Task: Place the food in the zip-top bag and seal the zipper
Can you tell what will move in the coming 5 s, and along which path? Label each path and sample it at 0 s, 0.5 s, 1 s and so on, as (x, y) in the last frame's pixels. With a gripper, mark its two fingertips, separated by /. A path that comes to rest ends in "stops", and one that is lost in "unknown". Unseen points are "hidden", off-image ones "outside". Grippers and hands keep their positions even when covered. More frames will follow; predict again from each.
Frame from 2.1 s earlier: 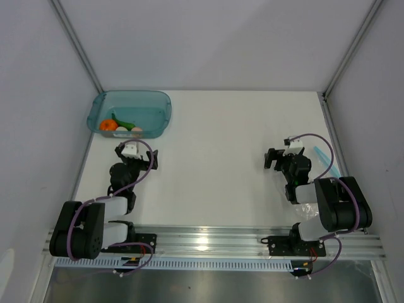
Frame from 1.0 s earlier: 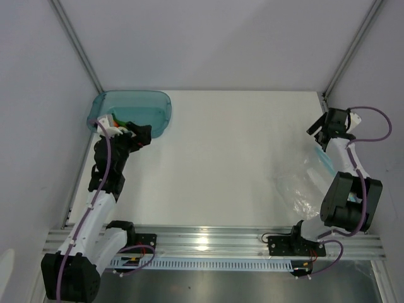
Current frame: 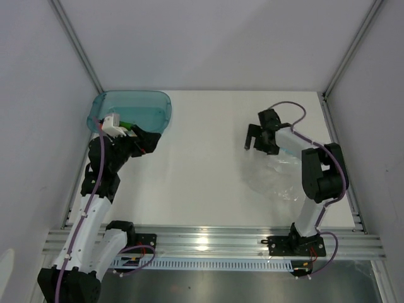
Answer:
clear zip-top bag with blue zipper: (275, 169) (275, 169) (275, 169) (275, 169) (275, 169) (275, 169) (275, 170) (275, 175) (270, 171) (248, 141) (232, 149)
robot's left gripper: (142, 137)/(159, 134) (150, 139)/(166, 138) (153, 138)/(170, 136) (146, 142)/(164, 136) (142, 142)/(161, 136) (142, 141)/(161, 135) (144, 141)/(162, 135) (146, 144)/(164, 139) (155, 144)/(169, 142) (175, 148)/(180, 150) (190, 158)/(195, 158)
robot's right gripper: (248, 149)/(267, 153) (237, 130)/(257, 133) (269, 123)/(284, 136) (277, 142)/(288, 155) (277, 147)/(287, 159) (281, 143)/(291, 156) (281, 145)/(290, 158) (279, 154)/(280, 154) (265, 147)/(265, 147) (222, 131)/(222, 131) (205, 144)/(205, 144)

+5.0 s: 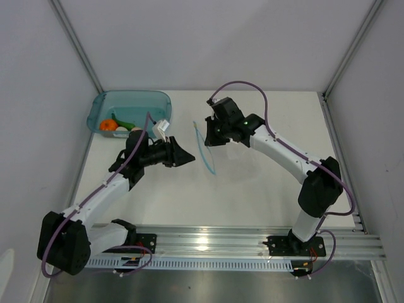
clear zip-top bag with blue zipper: (232, 149) (226, 150) (226, 155) (225, 156) (223, 157) (223, 160) (224, 159) (224, 157) (224, 158) (223, 158) (227, 160)
robot's left gripper: (190, 157)/(195, 158) (195, 158)/(199, 158) (192, 154)/(197, 154) (193, 157)/(197, 157) (198, 156)/(198, 156) (198, 158)/(198, 158) (196, 156)/(196, 156) (195, 156)/(195, 156) (193, 155)/(198, 156) (169, 149)/(188, 149) (139, 131)/(159, 121)
robot's right gripper: (205, 144)/(205, 144) (201, 144)/(201, 144) (200, 149)/(200, 149) (201, 148)/(201, 148) (201, 150)/(201, 150) (201, 154)/(203, 153) (216, 149)/(216, 149) (232, 139)/(232, 139) (223, 144)/(223, 144) (221, 147)/(221, 147) (226, 145)/(226, 145)

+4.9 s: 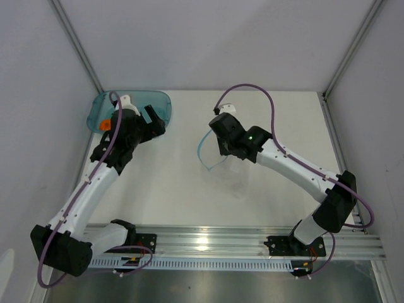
clear zip-top bag with blue zipper: (227, 160) (229, 160) (233, 161) (239, 161) (241, 160) stops
small orange pumpkin: (109, 126) hidden (109, 126) (109, 126) (109, 127) (109, 127) (109, 129) (109, 130) (110, 129) (113, 128) (144, 122)
robot's left gripper: (143, 130)/(163, 122) (119, 133)/(134, 119) (106, 122)/(118, 106) (101, 124)/(113, 108) (104, 129)/(113, 113) (103, 132)/(112, 116) (105, 137)/(113, 122) (106, 140)/(111, 125) (107, 138)/(112, 125) (109, 137)/(116, 123) (128, 132)/(139, 119)

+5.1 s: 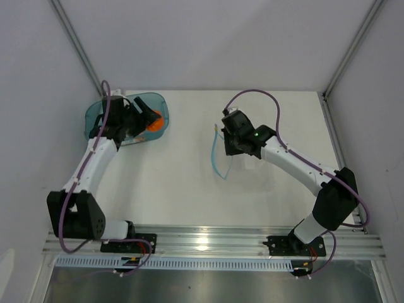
clear zip-top bag with blue zipper: (244, 160) (240, 162) (237, 162) (233, 161) (233, 161) (238, 162) (239, 162) (240, 163) (242, 164) stops
small orange pumpkin: (154, 121) (203, 149) (215, 159) (219, 165) (231, 172) (251, 177) (255, 178) (259, 178) (262, 179) (265, 179) (266, 180)
robot's left gripper: (147, 127)/(159, 117) (202, 153)/(209, 153) (212, 162)/(220, 161) (211, 163)/(224, 165) (210, 158)/(224, 163) (189, 138)/(207, 140) (147, 125)/(164, 115) (131, 114)/(143, 99) (122, 114)/(130, 98) (119, 125)/(124, 111) (117, 128)/(122, 115)

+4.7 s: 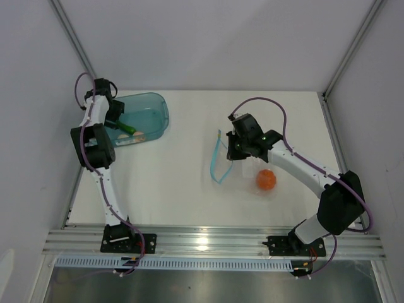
clear zip-top bag with blue zipper: (244, 165) (244, 166) (247, 166) (247, 165) (247, 163) (245, 165) (242, 165) (238, 167) (232, 168) (221, 168) (216, 167)
small orange pumpkin: (266, 179) (266, 180) (270, 180) (270, 180) (268, 179) (266, 178) (261, 177) (256, 179) (246, 182) (226, 186) (220, 185)
green chili pepper: (124, 126) (124, 126) (124, 127) (125, 127) (126, 125) (126, 120) (169, 123) (201, 137) (209, 141) (213, 144) (214, 165)
robot's left gripper: (117, 129)/(122, 115) (118, 131)/(123, 119) (118, 132)/(121, 125) (120, 128)/(121, 127) (122, 125)/(122, 125) (120, 118)/(121, 117) (165, 120)/(165, 120) (201, 141)/(201, 141) (209, 141)/(209, 141) (211, 142)/(211, 142) (209, 144)/(214, 151)
robot's right gripper: (228, 157)/(228, 157) (227, 157)/(227, 157) (229, 159)/(229, 159) (231, 157)/(231, 157) (232, 154)/(232, 154) (231, 155)/(231, 155) (227, 156)/(227, 156) (224, 159)/(224, 159) (217, 160)/(217, 160) (216, 153)/(216, 153) (217, 152)/(217, 152)

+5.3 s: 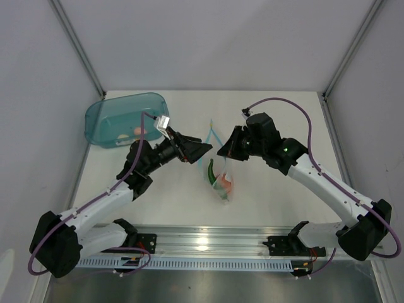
clear zip-top bag with blue zipper: (217, 167) (219, 167) (219, 167) (219, 167) (219, 168) (220, 168) (221, 168) (222, 167) (224, 167) stops
robot's left gripper: (202, 140)/(211, 145) (165, 129)/(182, 121) (138, 128)/(152, 113) (134, 119)/(144, 103) (133, 120)/(142, 103) (134, 131)/(143, 114) (138, 137)/(147, 121) (138, 139)/(145, 124) (139, 138)/(145, 126) stops
robot's right gripper: (218, 153)/(218, 153) (221, 155)/(221, 155) (224, 155)/(224, 155) (228, 155)/(228, 155) (229, 155)/(229, 155) (231, 155)/(231, 155) (232, 156)/(232, 156) (234, 156)/(234, 156) (234, 155)/(234, 155) stops

